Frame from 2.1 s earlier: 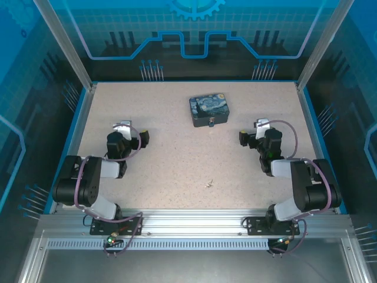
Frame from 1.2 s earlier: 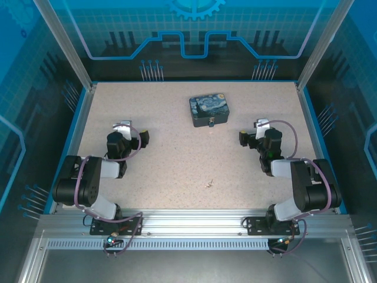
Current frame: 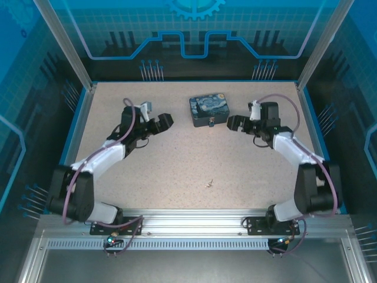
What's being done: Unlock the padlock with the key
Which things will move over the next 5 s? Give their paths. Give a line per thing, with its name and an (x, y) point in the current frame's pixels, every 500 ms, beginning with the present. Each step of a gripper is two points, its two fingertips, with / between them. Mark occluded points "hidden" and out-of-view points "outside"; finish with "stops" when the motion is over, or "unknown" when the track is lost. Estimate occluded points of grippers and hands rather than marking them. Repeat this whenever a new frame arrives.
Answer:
Starry Night patterned tin box: (209, 110) (209, 110) (207, 112) (203, 116) (198, 125) (193, 134) (189, 141) stops
small padlock: (211, 123) (211, 123) (209, 125) (203, 130) (196, 139) (189, 148) (183, 155) stops
robot's left gripper: (158, 125)/(172, 119) (180, 113)/(191, 107) (190, 111)/(202, 104) (186, 118)/(198, 113) (173, 132)/(187, 126) (166, 129)/(181, 123) (147, 120)/(164, 115) (145, 126)/(162, 122) stops
robot's right gripper: (229, 122)/(245, 125) (220, 108)/(233, 114) (214, 104)/(226, 108) (208, 115)/(220, 117) (194, 142)/(208, 142) (196, 148)/(212, 147) (207, 169)/(220, 169) (209, 181)/(218, 181) (205, 184)/(214, 183) (212, 187)/(219, 185) (214, 186)/(221, 184)

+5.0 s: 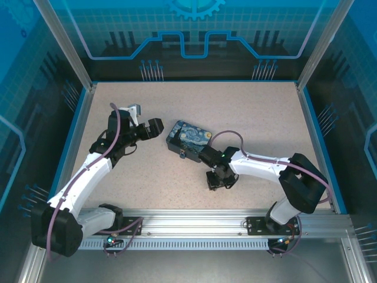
small metal keys on a ring: (210, 186) (210, 186) hidden hidden hidden hidden (201, 185) (201, 185) (205, 186) (210, 187) (210, 187)
robot's left gripper: (143, 128)/(161, 123) (143, 127)/(160, 123) (142, 128)/(160, 124) (150, 132)/(166, 129) (147, 134)/(164, 131) (145, 134)/(162, 131) stops
robot's right gripper: (213, 186)/(221, 184) (213, 187)/(218, 186) (216, 184)/(216, 184) (210, 163)/(210, 162) (203, 177)/(203, 177) (199, 182)/(204, 171) (198, 178)/(206, 173) (196, 188)/(207, 182) (204, 188)/(215, 183) (207, 181)/(217, 176) (208, 184)/(216, 180)

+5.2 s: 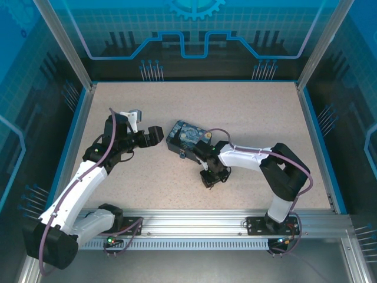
small metal keys on a ring: (210, 187) (212, 187) hidden hidden (199, 143) (195, 145) (193, 145) (194, 138) (196, 129) stops
robot's left gripper: (143, 134)/(161, 131) (143, 134)/(161, 132) (152, 133)/(167, 132) (164, 139)/(176, 134) (180, 144)/(186, 133) (189, 148)/(192, 138) (192, 145)/(193, 141) (192, 139)/(192, 139) (195, 122)/(195, 122) (197, 123)/(197, 123) (198, 124)/(198, 124)
robot's right gripper: (209, 185)/(215, 182) (211, 183)/(211, 182) (207, 170)/(207, 170) (207, 161)/(207, 161) (203, 143)/(203, 143) (197, 144)/(197, 144) (196, 143)/(196, 143) (196, 145)/(200, 141) (201, 140)/(205, 131) (202, 136)/(202, 127) (197, 132)/(197, 127)

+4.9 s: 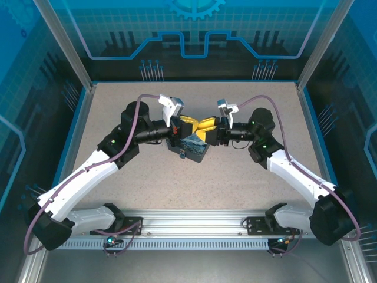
robot's left gripper: (198, 124)/(198, 124) (198, 123)/(198, 124) (185, 111)/(195, 119) (158, 117)/(171, 116) (163, 131)/(177, 128) (162, 130)/(176, 127) (162, 145)/(175, 143) (172, 152)/(184, 150) (178, 154)/(189, 153) stops
robot's right gripper: (197, 133)/(197, 127) (196, 130)/(196, 130) (198, 132)/(198, 132) (212, 141)/(213, 141) (221, 144)/(221, 144) (220, 137)/(221, 137) (216, 123)/(216, 123) (211, 120)/(211, 120) (209, 121)/(209, 121) (208, 123)/(208, 123) (205, 125)/(205, 125)

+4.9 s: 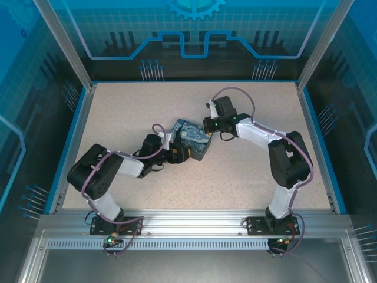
Starry Night patterned tin box: (190, 139) (191, 139) (191, 139) (193, 138) (194, 136) (194, 136) (194, 136) (195, 135) stops
robot's left gripper: (179, 152)/(190, 153) (180, 152)/(190, 154) (184, 153)/(191, 154) (186, 153)/(192, 153) (186, 149)/(193, 150) (183, 149)/(190, 149) (183, 149)/(192, 150) (186, 148)/(194, 151) (190, 150)/(196, 152) (190, 148)/(196, 150) (188, 147)/(194, 147)

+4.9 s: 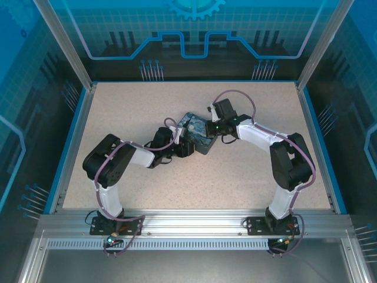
robot's left gripper: (189, 147)/(194, 148) (188, 146)/(192, 146) (188, 145)/(191, 145) (191, 146)/(193, 145) (194, 148)/(196, 146) stops
robot's right gripper: (208, 130)/(208, 130) (208, 129)/(208, 129) (212, 126)/(212, 126) (217, 156)/(217, 156) (205, 158)/(206, 158) (205, 157)/(206, 157) (204, 155)/(205, 154) stops

